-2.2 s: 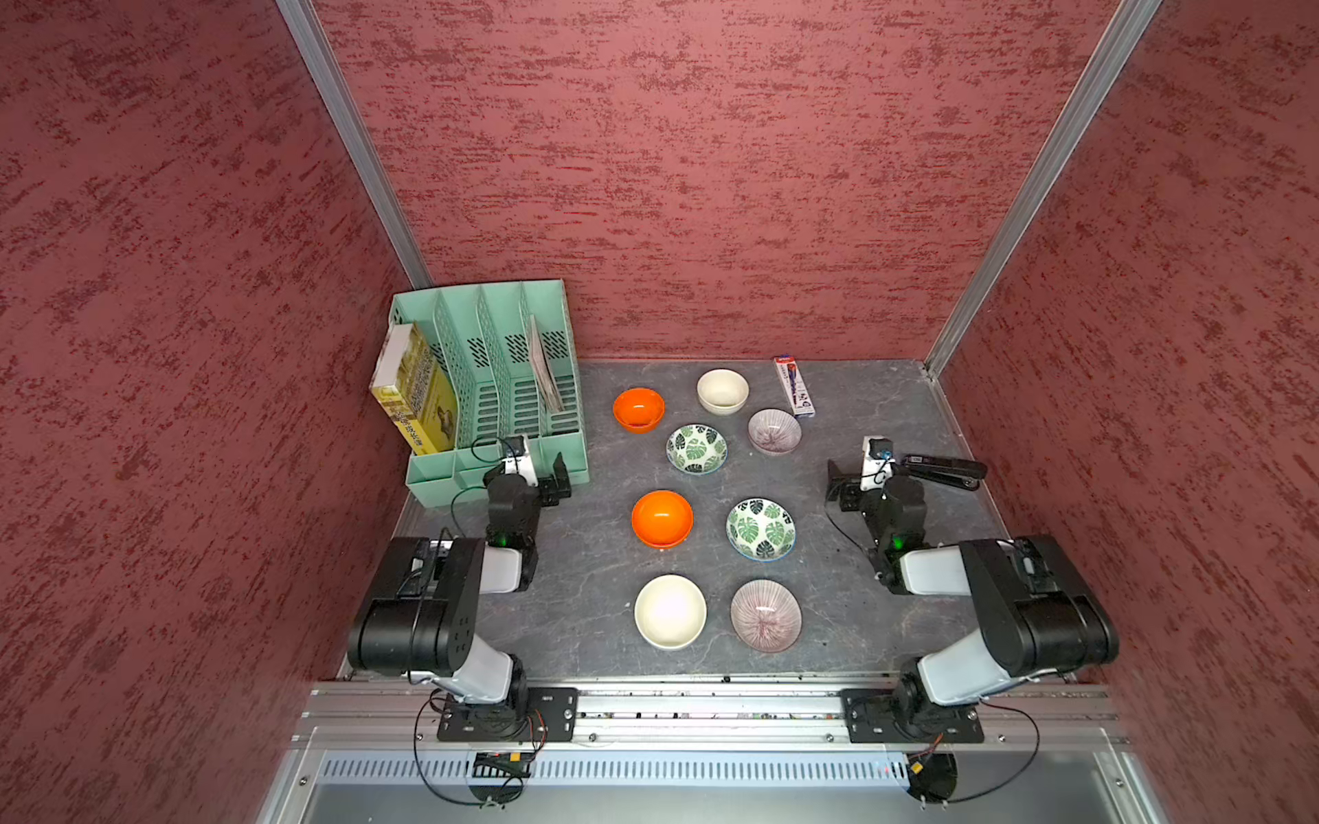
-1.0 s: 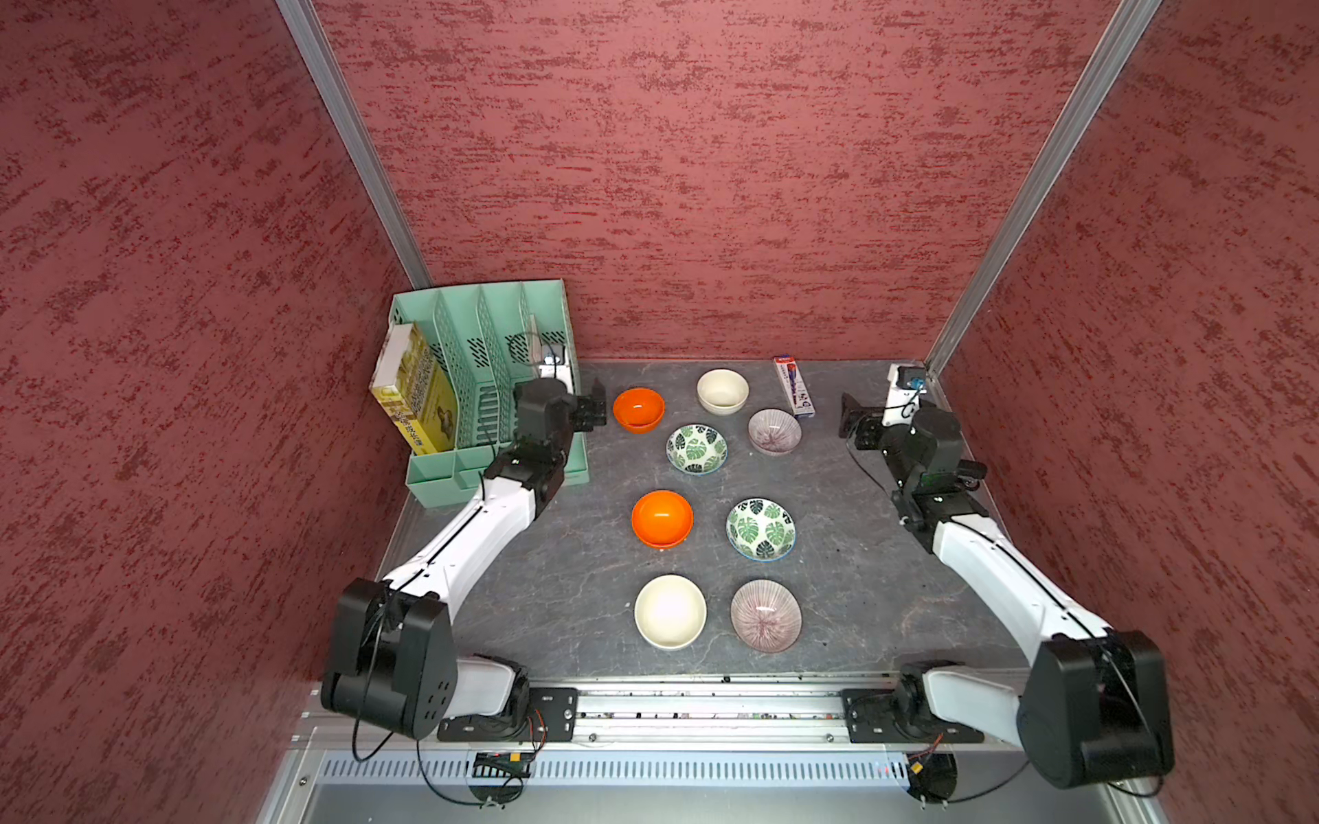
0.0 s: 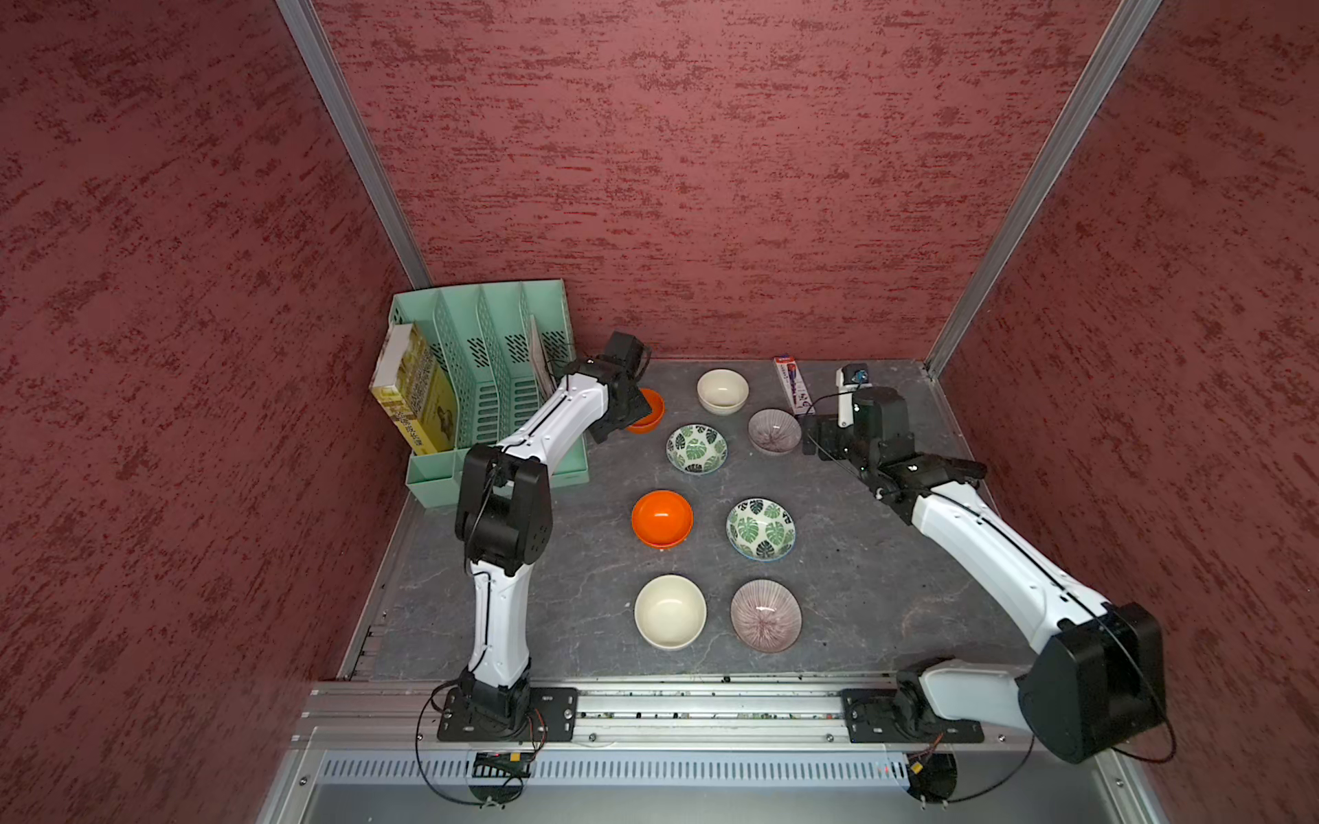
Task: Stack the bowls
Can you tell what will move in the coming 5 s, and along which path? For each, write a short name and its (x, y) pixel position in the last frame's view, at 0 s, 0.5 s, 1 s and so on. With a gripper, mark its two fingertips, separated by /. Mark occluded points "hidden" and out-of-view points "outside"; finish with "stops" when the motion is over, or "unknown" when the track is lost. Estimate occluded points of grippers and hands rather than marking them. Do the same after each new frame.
small orange bowl: (639, 410) (639, 410) (639, 410) (639, 411) (642, 414) (647, 411) (655, 460) (662, 504) (665, 511) stops
robot's left gripper: (607, 431)/(636, 414) (615, 426)/(640, 411) (618, 429)/(638, 416) (617, 429)/(632, 419) (625, 429)/(627, 427) (619, 412)/(621, 411) (626, 495)/(628, 494) (639, 518)/(642, 518) (637, 523)/(640, 522) (637, 524)/(643, 522) (630, 516)/(653, 512)
robot's right gripper: (804, 421)/(857, 418) (791, 433)/(842, 428) stops

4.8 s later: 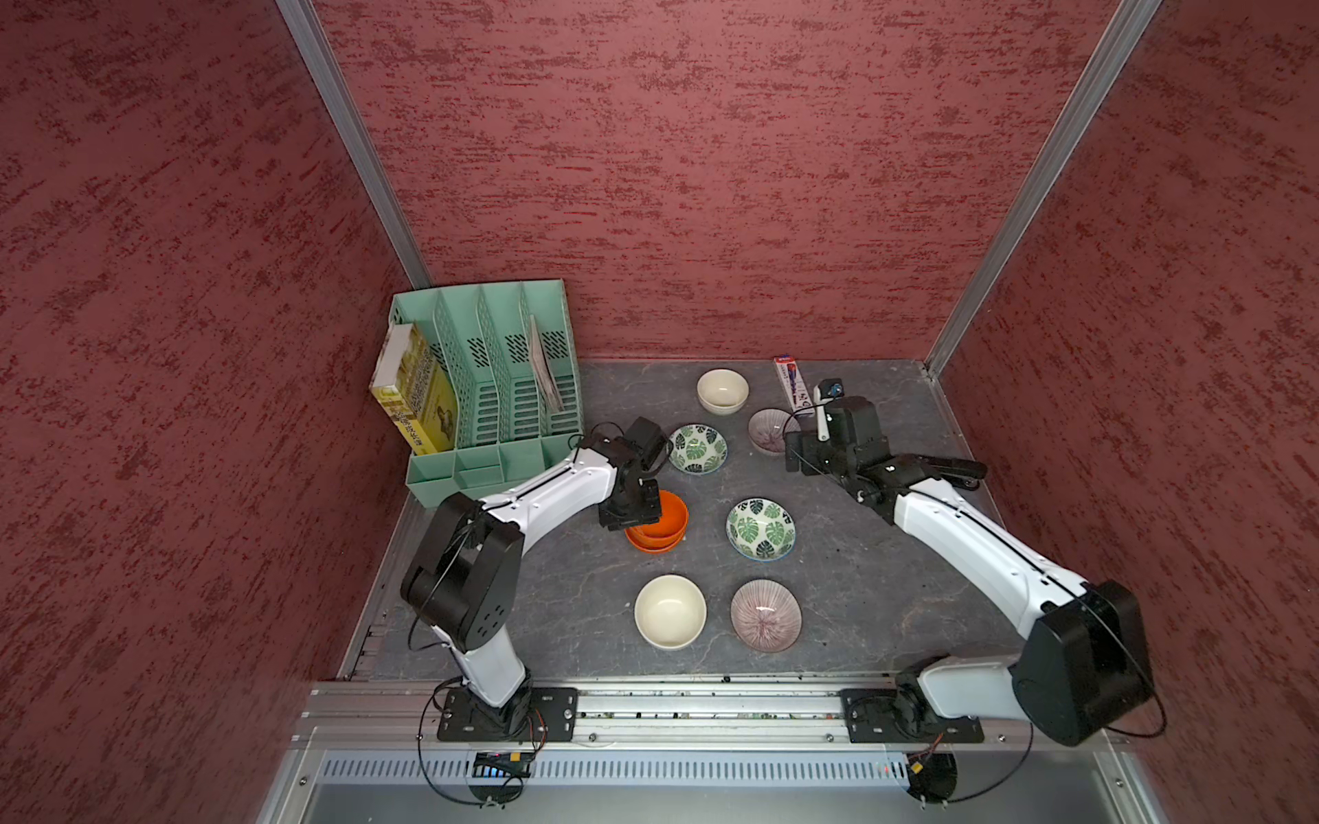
green leaf-patterned bowl: (697, 449) (697, 449) (697, 449) (697, 449) (697, 449) (695, 449) (708, 442) (746, 468) (768, 508) (762, 522) (759, 524)
robot's left gripper: (629, 524)/(650, 520) (631, 509)/(652, 506) (635, 517)/(636, 517) (611, 502)/(651, 498) (572, 447)/(626, 442) (565, 437)/(620, 432) (564, 440)/(619, 434) (572, 438)/(625, 434) stops
robot's right gripper: (787, 441)/(839, 436) (783, 442)/(834, 438) (777, 447)/(827, 442) (752, 450)/(799, 443) (712, 455)/(742, 455) (715, 448)/(726, 448) (723, 444)/(725, 445) (788, 439)/(792, 440) (797, 517)/(801, 517) (785, 521)/(788, 522) (782, 523)/(789, 524)

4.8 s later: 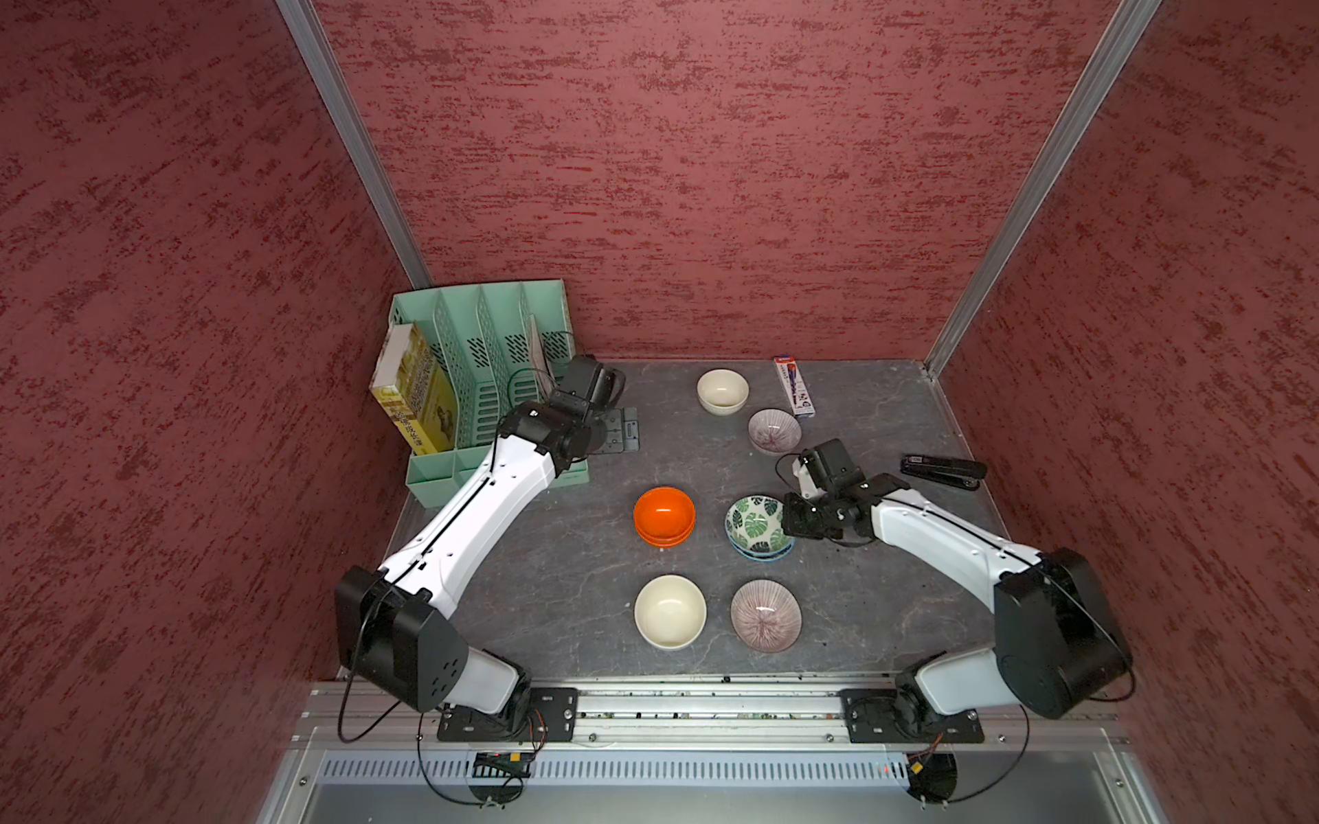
pink patterned bowl: (773, 431) (773, 431) (773, 431) (773, 431) (773, 431) (773, 429) (774, 448) (774, 486) (773, 550) (765, 581) (762, 596)
robot's left gripper: (575, 433)/(629, 429) (575, 433)/(629, 429) (579, 434)/(633, 431) (581, 428)/(636, 425) (579, 428)/(633, 426) (578, 430)/(632, 427) (579, 429)/(633, 425) (569, 425)/(622, 419) (573, 417)/(625, 410) (571, 408)/(623, 400) (576, 401)/(628, 392)
robot's right gripper: (782, 524)/(786, 525) (778, 520)/(793, 521) (787, 512)/(806, 514) (784, 421)/(806, 430) (795, 425)/(815, 435) (797, 433)/(801, 435) (808, 434)/(811, 436) (793, 492)/(796, 493) (799, 552)/(803, 552) (783, 577)/(787, 577) (785, 591)/(789, 590)

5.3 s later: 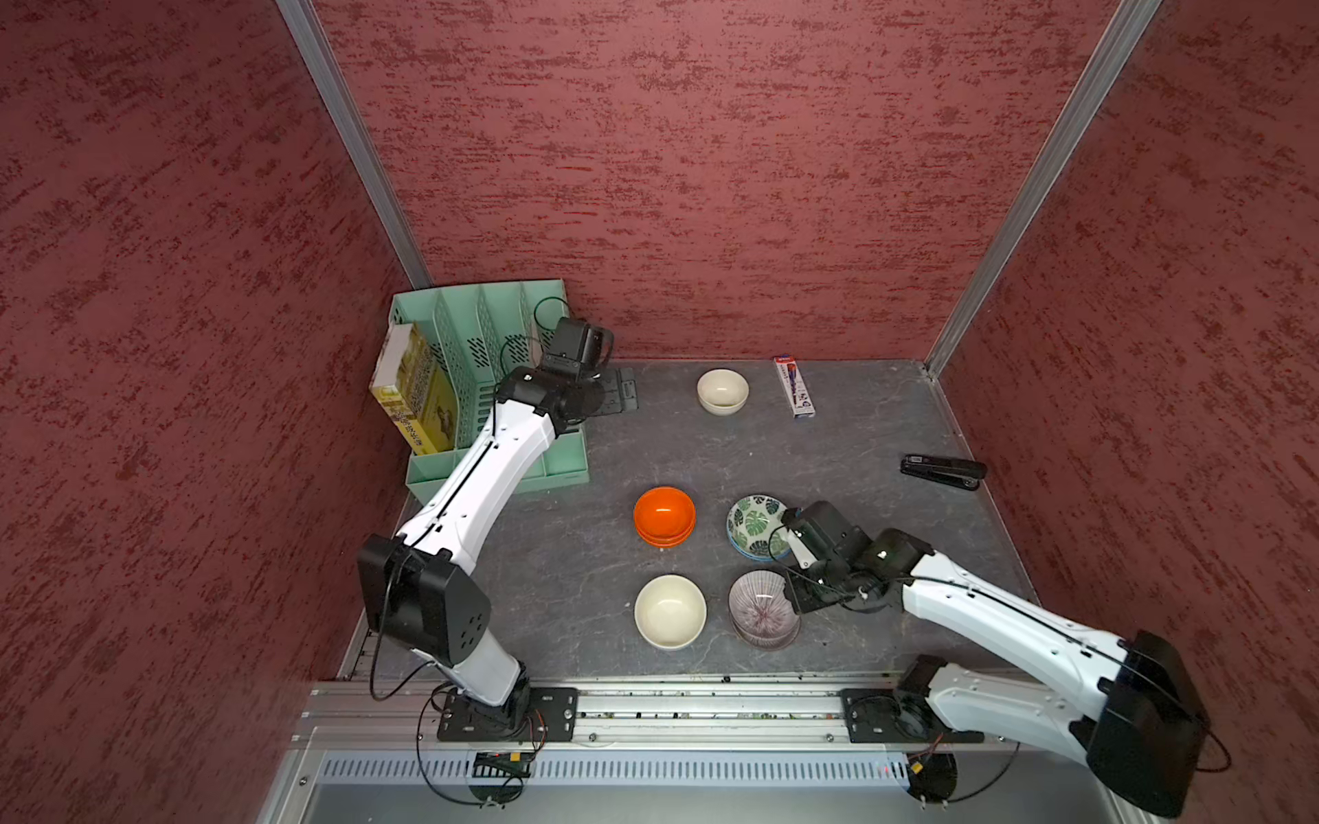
robot's left gripper: (578, 399)/(630, 391) (581, 399)/(632, 392) (590, 399)/(642, 393) (589, 399)/(642, 394) (588, 398)/(641, 394) (613, 380)/(663, 376) (663, 398)/(703, 390) (672, 408)/(709, 396) (675, 411)/(707, 401) (680, 409)/(700, 402) (692, 407)/(705, 402)
robot's right gripper: (785, 595)/(789, 594) (772, 601)/(792, 595) (783, 580)/(803, 575) (794, 583)/(801, 582) (790, 583)/(801, 581) (768, 519)/(798, 513) (770, 485)/(803, 482) (759, 490)/(790, 487) stops

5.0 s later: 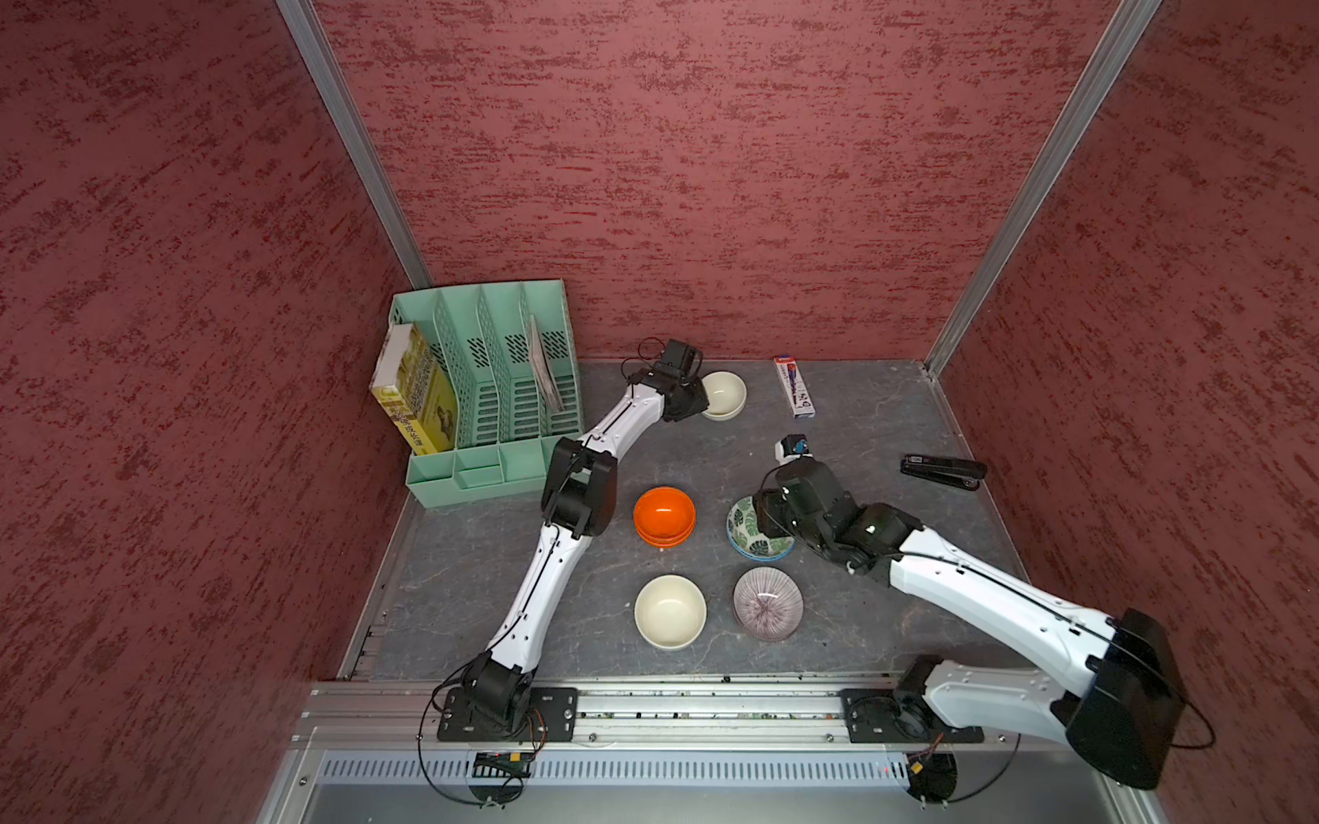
cream bowl: (721, 396) (721, 396) (710, 397) (686, 456) (673, 520) (671, 562) (670, 597) stops
robot's left gripper: (692, 407)/(705, 402) (700, 403)/(705, 401) (692, 409)/(694, 408) (657, 429)/(660, 429) (638, 559)/(641, 560) (632, 597)/(635, 598) (639, 596)/(642, 597) (637, 600)/(647, 601) (628, 592)/(641, 594) (636, 599)/(638, 599) (624, 594)/(648, 598)
robot's right gripper: (755, 499)/(786, 496) (760, 501)/(792, 498) (762, 503)/(794, 501) (791, 467)/(823, 470) (787, 461)/(817, 465) (783, 460)/(814, 463) (782, 454)/(812, 458) (777, 454)/(807, 457) (770, 456)/(800, 458) stops

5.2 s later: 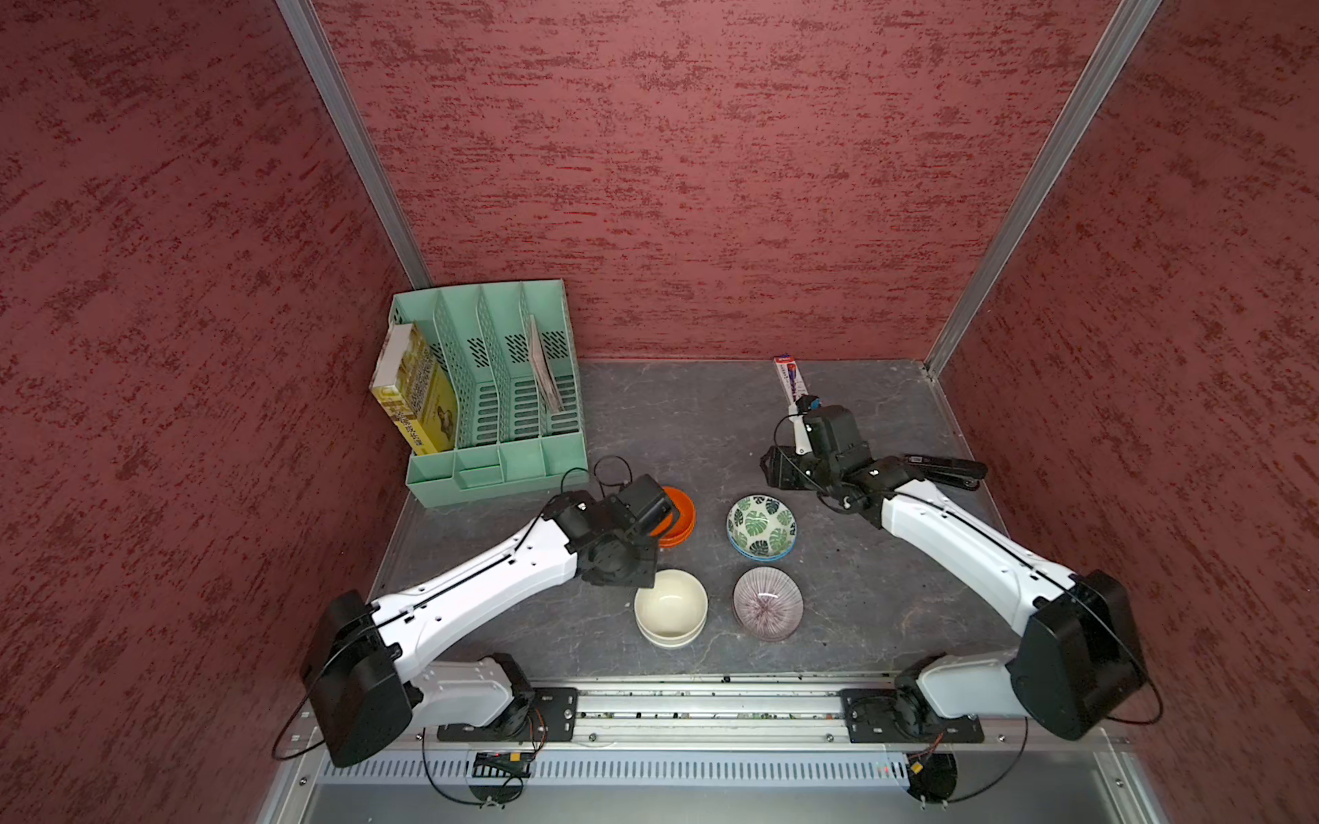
small orange bowl: (664, 515) (664, 515) (664, 515) (660, 515) (650, 515) (641, 515) (633, 518) stops
orange bowl: (664, 519) (664, 519) (664, 519) (660, 519) (650, 520) (641, 521) (633, 523) stops
robot's left gripper: (621, 573)/(649, 575) (621, 514)/(647, 510) (625, 514)/(648, 512) (634, 520)/(647, 520) (642, 513)/(648, 513) (611, 525)/(617, 524) (596, 533)/(609, 531) (588, 519)/(611, 514) (567, 464)/(619, 458) (552, 459)/(606, 451) (535, 454)/(590, 443)
robot's right gripper: (761, 462)/(791, 463) (758, 465)/(787, 465) (757, 466)/(787, 466) (757, 467)/(787, 466) (756, 468)/(786, 467) (747, 473)/(776, 472) (740, 476)/(769, 473) (700, 508)/(727, 494) (685, 580)/(706, 556) (681, 600)/(701, 576) (684, 589)/(695, 576)

